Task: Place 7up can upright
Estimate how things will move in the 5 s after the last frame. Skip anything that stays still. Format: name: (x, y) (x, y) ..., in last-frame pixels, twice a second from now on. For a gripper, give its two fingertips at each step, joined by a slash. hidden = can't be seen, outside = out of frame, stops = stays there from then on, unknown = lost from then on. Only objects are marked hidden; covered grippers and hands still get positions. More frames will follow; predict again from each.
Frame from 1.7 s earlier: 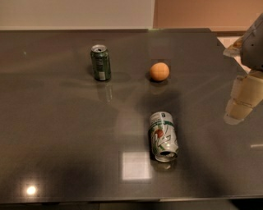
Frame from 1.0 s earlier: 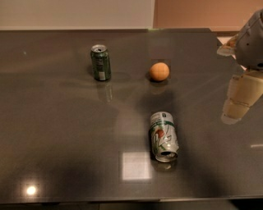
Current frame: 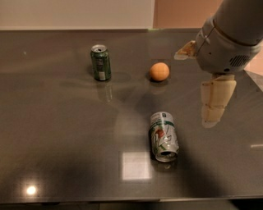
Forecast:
robot gripper: (175, 57)/(208, 126) (182, 64)/(229, 129) (182, 73)/(241, 132) (178, 80)/(241, 134) (168, 86)/(236, 135) (156, 97)/(228, 140) (145, 109)/(222, 144) (138, 119)/(217, 146) (134, 127)/(214, 148) (132, 137)/(212, 154) (133, 142)/(204, 155)

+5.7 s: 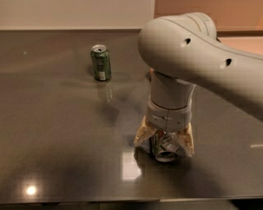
white 7up can: (164, 137) (164, 136) (161, 129) (155, 119) (153, 108) (157, 102) (158, 102) (159, 106) (160, 109) (160, 112) (160, 112)
robot gripper: (135, 145)/(191, 155) (142, 146)/(183, 154) (141, 137)/(175, 147) (134, 122)/(165, 137) (132, 106)/(157, 126) (137, 94)/(155, 117) (141, 87)/(155, 114) (148, 86)/(156, 115) (152, 88)/(157, 117) (154, 91)/(158, 118) (156, 91)/(158, 118)

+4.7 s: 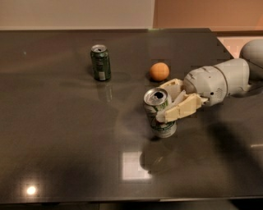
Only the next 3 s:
white 7up can: (161, 113) (159, 112) (158, 112) (155, 111) (154, 111) (152, 109) (150, 107)
robot gripper: (155, 92)/(158, 119) (156, 91)/(158, 117) (155, 91)/(157, 116) (154, 91)/(155, 115) (153, 91)/(154, 115) (152, 90)/(151, 112) (150, 89)/(148, 110)

